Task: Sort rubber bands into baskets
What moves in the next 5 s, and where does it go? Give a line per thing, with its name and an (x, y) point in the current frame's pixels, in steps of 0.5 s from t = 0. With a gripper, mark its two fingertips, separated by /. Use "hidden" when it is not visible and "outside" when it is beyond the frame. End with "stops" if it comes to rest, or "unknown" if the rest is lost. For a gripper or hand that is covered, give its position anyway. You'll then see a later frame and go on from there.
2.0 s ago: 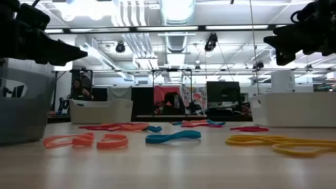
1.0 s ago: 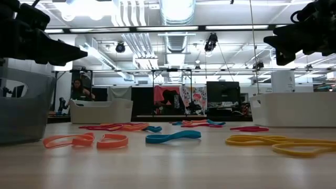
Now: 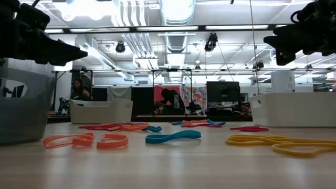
robot's left gripper: (86, 55)/(80, 52) (86, 55)/(80, 52) (86, 54)/(80, 50) (89, 22)/(83, 13) (98, 22)/(92, 13) (105, 36)/(102, 29) (107, 43)/(106, 39) (111, 40)/(108, 38) (117, 45)/(113, 42) (123, 49)/(120, 48) (124, 53)/(122, 53)
robot's right gripper: (272, 40)/(265, 46) (271, 37)/(264, 40) (271, 33)/(264, 36) (260, 22)/(256, 30) (234, 23)/(233, 31) (222, 54)/(224, 59) (196, 67)/(198, 70) (187, 81)/(186, 81) (202, 97)/(201, 96) (194, 106)/(194, 104) (192, 118)/(191, 114)

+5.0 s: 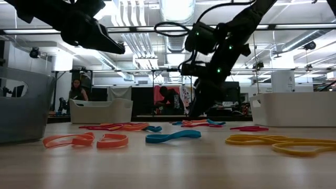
robot's left gripper: (124, 53)/(122, 53) (124, 54)/(123, 54) (124, 54)/(123, 54) (123, 58)/(120, 58) (122, 62)/(120, 62) (117, 68)/(114, 67) (101, 82)/(97, 78) (97, 86)/(94, 82) (101, 83)/(97, 80) (110, 71)/(106, 71) (113, 68)/(110, 68)
robot's right gripper: (192, 118)/(191, 114) (191, 132)/(191, 127) (192, 132)/(192, 131) (191, 130)/(191, 130) (186, 117)/(186, 117) (176, 98)/(176, 98) (171, 80)/(171, 80) (172, 69)/(172, 69) (171, 65)/(171, 65) (186, 86)/(186, 86) (199, 97)/(199, 97)

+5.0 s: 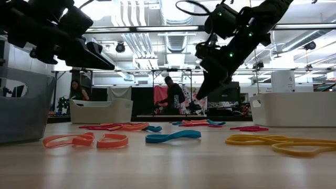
thin pink rubber band: (201, 125) (201, 125) (200, 122) (199, 119) (198, 117) (195, 123) (193, 125) (193, 125) (192, 124) (191, 113) (193, 90)
robot's left gripper: (113, 68)/(110, 68) (117, 66)/(114, 66) (119, 63)/(116, 63) (120, 60)/(117, 60) stops
robot's right gripper: (199, 97)/(199, 97) (190, 105)/(193, 104) (187, 127)/(191, 125) (192, 129)/(192, 129) (188, 104)/(188, 104) (193, 65)/(193, 65) (187, 95)/(188, 95) (180, 126)/(183, 124) (185, 136)/(185, 136) (179, 104)/(179, 104) (189, 76)/(189, 76)

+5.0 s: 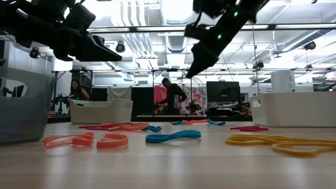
thin pink rubber band: (193, 90) (216, 72) (240, 65) (256, 66) (272, 71) (283, 82) (285, 89) hidden hidden hidden hidden
robot's left gripper: (121, 59)/(119, 60) (118, 66)/(116, 66) (118, 66)/(116, 66) (118, 66)/(116, 66) (118, 66)/(116, 66) (119, 65)/(116, 65) (119, 64)/(117, 63) (120, 62)/(118, 62) (123, 56)/(121, 55) (119, 59)/(117, 57) (115, 57)/(113, 55)
robot's right gripper: (189, 76)/(189, 76) (214, 58)/(214, 58) (235, 51)/(235, 51) (251, 55)/(251, 55) (272, 60)/(272, 60) (277, 70)/(277, 70) (282, 79)/(282, 79) (280, 83)/(282, 82) (239, 81)/(243, 80) (214, 69)/(216, 70) (254, 80)/(254, 80)

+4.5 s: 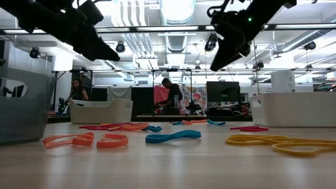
wide orange rubber band: (132, 127) (132, 127) (132, 127) (132, 127) (132, 127) (132, 127) (132, 127) (132, 127) (136, 123) (143, 99) (112, 58)
robot's left gripper: (119, 59)/(117, 57) (115, 57)/(113, 55) (120, 69)/(117, 68) (120, 96)/(118, 94) (131, 107)/(129, 106) (142, 121)/(140, 123) (142, 125)/(141, 126) (139, 127)/(139, 128) (142, 120)/(142, 120) (147, 94)/(147, 94) (115, 44)/(115, 44)
robot's right gripper: (214, 69)/(216, 70) (254, 80)/(254, 80) (222, 72)/(222, 72) (221, 72)/(221, 72) (223, 60)/(223, 60) stops

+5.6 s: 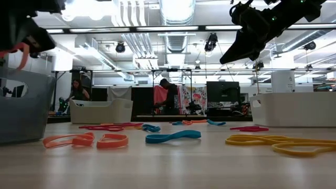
wide orange rubber band: (12, 57) hidden hidden (2, 127) stops
robot's left gripper: (6, 49)/(6, 49) outside outside (2, 77)/outside (100, 43)/(96, 41) (132, 66)/(131, 66) (132, 68)/(131, 68) (136, 61)/(136, 62) (139, 53)/(138, 53) (139, 59)/(139, 58) (135, 65)/(134, 65)
robot's right gripper: (221, 61)/(221, 61) (221, 61)/(221, 61) (221, 61)/(221, 61) (221, 60)/(221, 60) (218, 58)/(218, 58) (209, 70)/(209, 70) (207, 84)/(207, 84) (199, 80)/(199, 80) (199, 83)/(199, 83) (205, 85)/(205, 85) (203, 77)/(203, 77)

